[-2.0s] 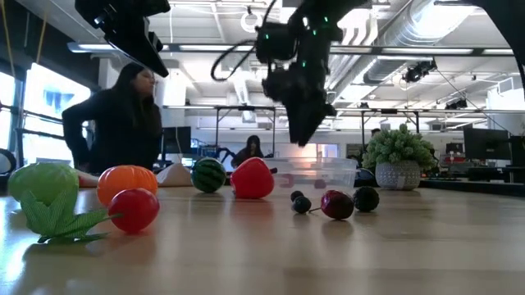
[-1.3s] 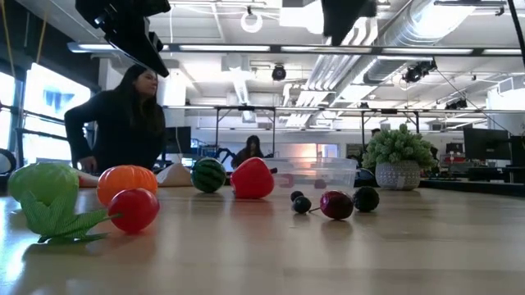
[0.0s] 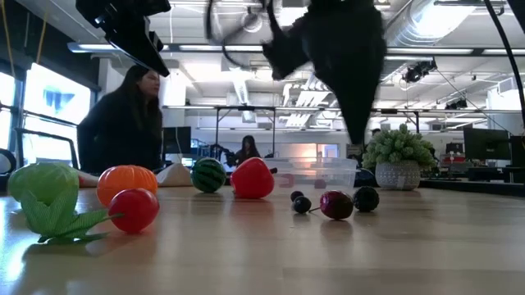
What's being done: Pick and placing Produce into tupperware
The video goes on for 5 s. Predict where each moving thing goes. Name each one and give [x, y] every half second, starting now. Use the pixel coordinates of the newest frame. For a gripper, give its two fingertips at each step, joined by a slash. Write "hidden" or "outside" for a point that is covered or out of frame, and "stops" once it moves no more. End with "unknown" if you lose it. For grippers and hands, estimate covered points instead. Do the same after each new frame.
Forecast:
blackberry: [366, 199] [366, 199] [366, 199] [366, 199] [366, 199] [366, 199] [366, 199] [366, 199] [360, 184] [332, 117] [310, 104]
robot's right gripper: [361, 147]/[363, 145] [360, 165]/[366, 168] [367, 205]/[373, 204] [350, 205]/[358, 205] [364, 206]/[371, 206] [361, 205]/[371, 206] [364, 205]/[372, 206] [363, 205]/[370, 206] [360, 202]/[366, 203] [328, 112]/[332, 113] [315, 104]/[319, 105]

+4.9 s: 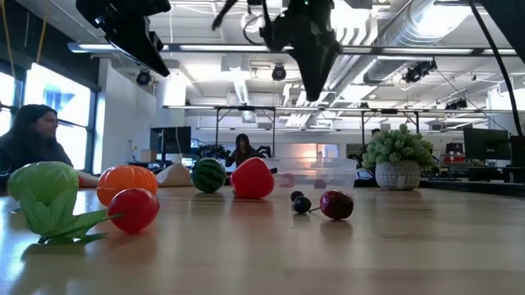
blackberry: [313, 93] [304, 142] [308, 171] [308, 176] [307, 177] [306, 182] stops
robot's right gripper: [313, 98]/[317, 98] [306, 147]/[311, 149] [306, 174]/[311, 175] [304, 177]/[308, 179] [303, 177]/[309, 179] [303, 172]/[312, 175] [315, 88]/[323, 97] [316, 43]/[335, 64] [330, 170]/[353, 180] [321, 175]/[347, 187] [325, 203]/[352, 211]

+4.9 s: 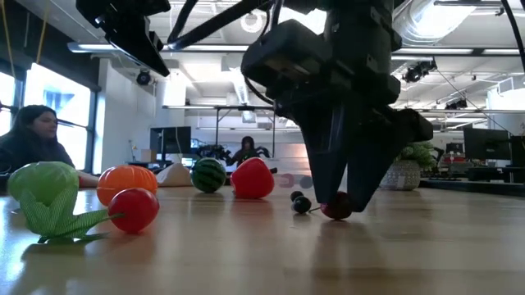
dark red cherry: [336, 205] [336, 205] [338, 205] [342, 205] [345, 205] [342, 157] [339, 108] [334, 77] [320, 116] [307, 155] [302, 182]
robot's right gripper: [329, 204]/[356, 212] [322, 203]/[348, 211] [327, 206]/[352, 213] [332, 218]/[355, 223] [338, 220]/[354, 223] [342, 221]/[355, 224] [364, 154]/[373, 158] [324, 75]/[332, 80] [303, 138]/[309, 141] [297, 175]/[302, 177] [295, 175]/[301, 177]

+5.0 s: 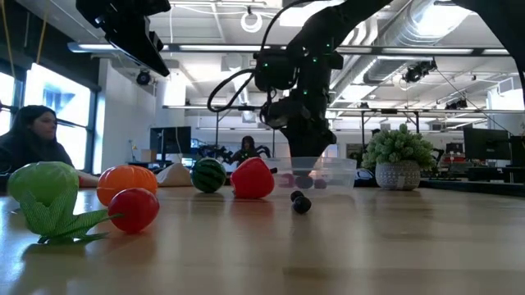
blueberry: [301, 205] [301, 205] [301, 205] [301, 205] [301, 205] [301, 205] [301, 205] [301, 205] [298, 204] [284, 202] [272, 202]
robot's right gripper: [295, 175]/[301, 177] [294, 155]/[301, 159] [296, 63]/[300, 71] [309, 89]/[314, 104] [337, 154]/[334, 159] [316, 205]/[310, 201] [310, 213]/[306, 210] [306, 212]/[305, 212] [306, 213]/[305, 212] [300, 207]/[300, 207] [277, 167]/[278, 168]

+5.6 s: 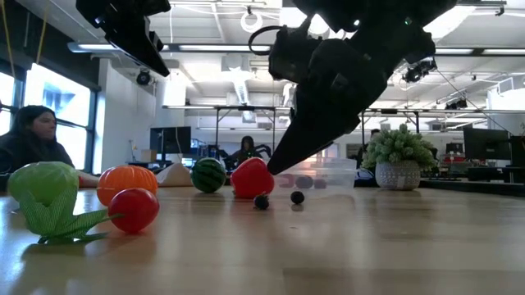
blueberry: [261, 202] [261, 202] [261, 202] [261, 201] [259, 201] [259, 201] [259, 201] [259, 201] [256, 199] [251, 157] [273, 102]
robot's right gripper: [272, 169]/[271, 171] [265, 186]/[264, 188] [261, 198]/[261, 198] [261, 204]/[260, 203] [260, 204]/[260, 203] [259, 203]/[260, 203] [259, 203]/[260, 203] [259, 203]/[259, 202] [258, 202]/[258, 202] [240, 164]/[240, 165] [280, 75]/[281, 76]

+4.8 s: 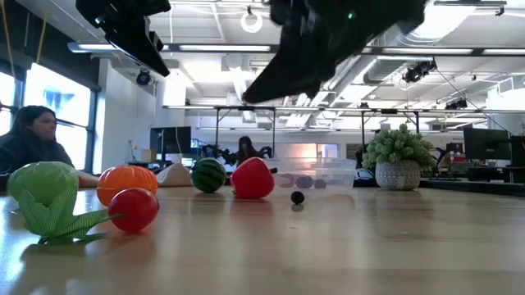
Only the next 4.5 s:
blueberry: [249, 97] [310, 109] [325, 143] [324, 177] [326, 184] [337, 184] [333, 184] hidden hidden hidden
robot's right gripper: [249, 98]/[249, 100] [317, 94]/[317, 95] [323, 153]/[324, 153] [322, 177]/[323, 177] [318, 175]/[321, 175] [304, 111]/[306, 116] [335, 99]/[337, 104] [312, 184]/[315, 185] [306, 200]/[308, 200] [301, 200]/[305, 201]

